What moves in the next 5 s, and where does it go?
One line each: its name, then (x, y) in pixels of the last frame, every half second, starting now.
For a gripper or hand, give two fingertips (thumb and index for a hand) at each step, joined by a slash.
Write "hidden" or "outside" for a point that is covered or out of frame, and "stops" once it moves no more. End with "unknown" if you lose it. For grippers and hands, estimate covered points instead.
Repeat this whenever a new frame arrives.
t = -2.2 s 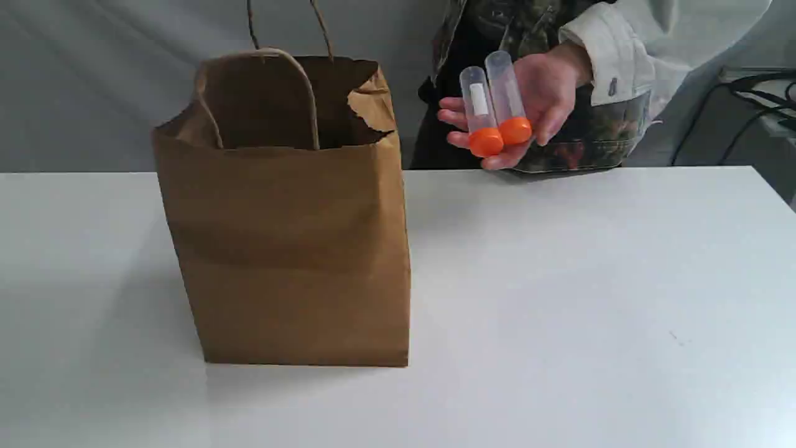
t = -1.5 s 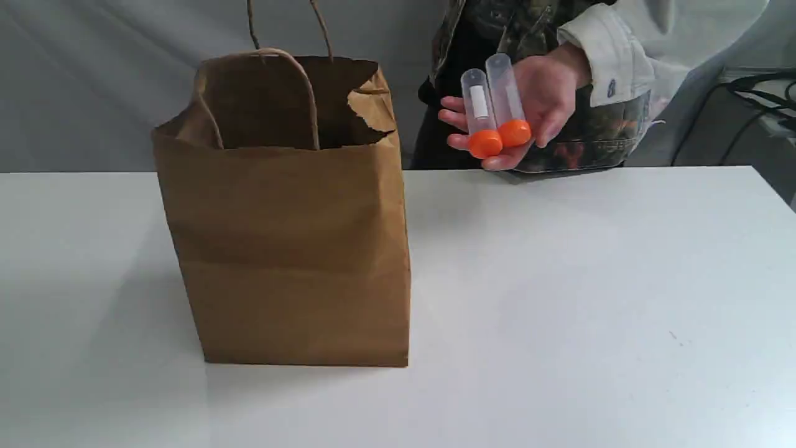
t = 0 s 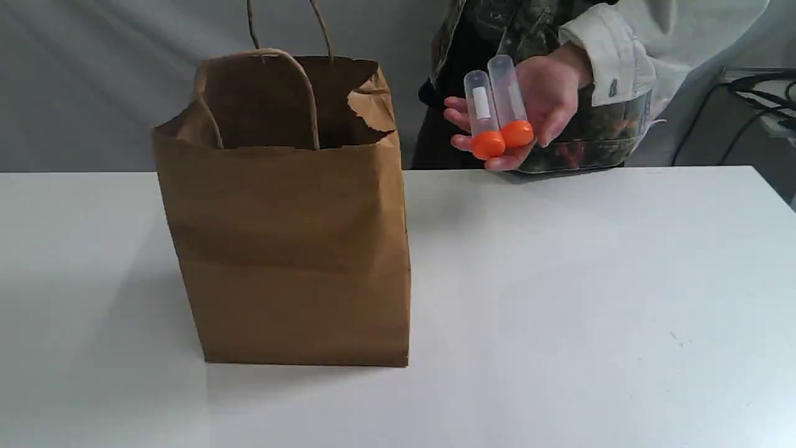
left gripper: outside outside outside outside outside outside outside outside outside (161, 103)/(175, 179) (201, 103)/(250, 150)
right gripper: outside outside outside (361, 40)/(416, 65) (362, 57)/(417, 84) (358, 67)/(404, 83) (371, 97)/(390, 112) (373, 100)/(383, 109) (369, 108)/(380, 118) (365, 113)/(377, 123) (362, 113)/(373, 123)

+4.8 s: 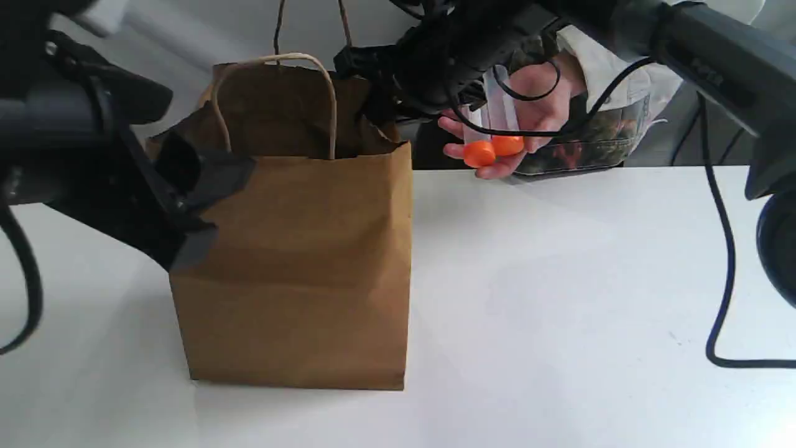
brown paper bag: (289, 228) (290, 228) (262, 227) (251, 215) (269, 217) (287, 191) (301, 167) (302, 183) (308, 195) (318, 207) (328, 219)
left gripper: (170, 100)/(252, 168) (246, 107)/(246, 122) (225, 49)/(218, 66) outside outside outside outside (182, 57)/(178, 80) (186, 71)/(183, 94) (194, 95)/(192, 118) (202, 119)/(200, 142)
right gripper: (363, 113)/(374, 123) (361, 113)/(372, 122) (373, 118)/(384, 130) (390, 132)/(400, 143) (401, 141)/(410, 151) (405, 107)/(415, 117) (408, 71)/(418, 81) (406, 71)/(416, 80) stops
hand on the right: (530, 151)/(476, 174) (529, 151)/(476, 175) (522, 151)/(474, 173) (470, 127)/(433, 141) (358, 65)/(333, 70) (449, 108)/(443, 115) (548, 159)/(558, 173) (478, 141)/(486, 167) outside outside outside

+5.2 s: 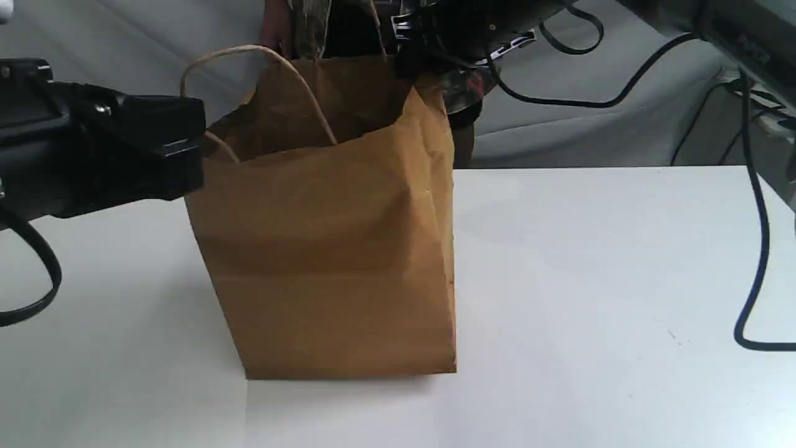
brown paper bag: (332, 224) (358, 229) (373, 231) stops
left gripper: (205, 128)/(204, 152) (229, 119)/(228, 139) (241, 107)/(242, 124) (181, 43)/(187, 66) outside outside outside outside outside outside outside
right gripper: (400, 71)/(410, 78) (408, 37)/(431, 48) outside (440, 12)/(468, 12) outside outside outside outside outside outside outside

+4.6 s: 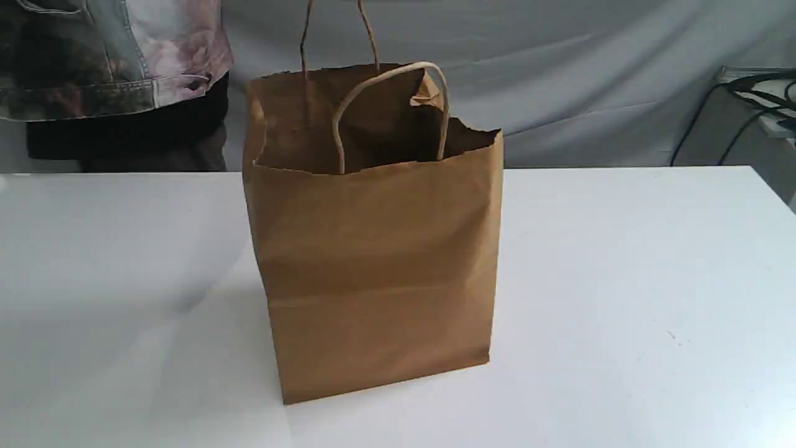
hand on the left: outside outside outside outside outside outside outside outside outside (30, 90)/(32, 106) (68, 77)/(70, 92)

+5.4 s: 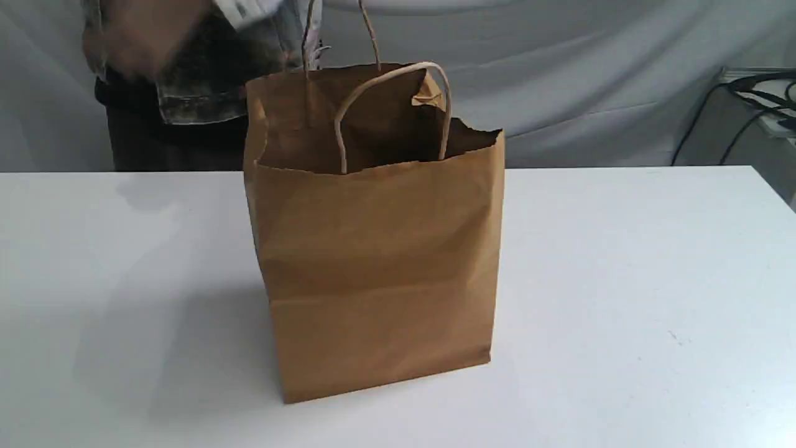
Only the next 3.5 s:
hand on the left: (99, 65)/(102, 78) (95, 63)/(97, 76) (96, 67)/(99, 82) (98, 66)/(101, 81) (94, 66)/(98, 81) (91, 66)/(96, 81) (79, 73)/(83, 88) (65, 80)/(70, 95)

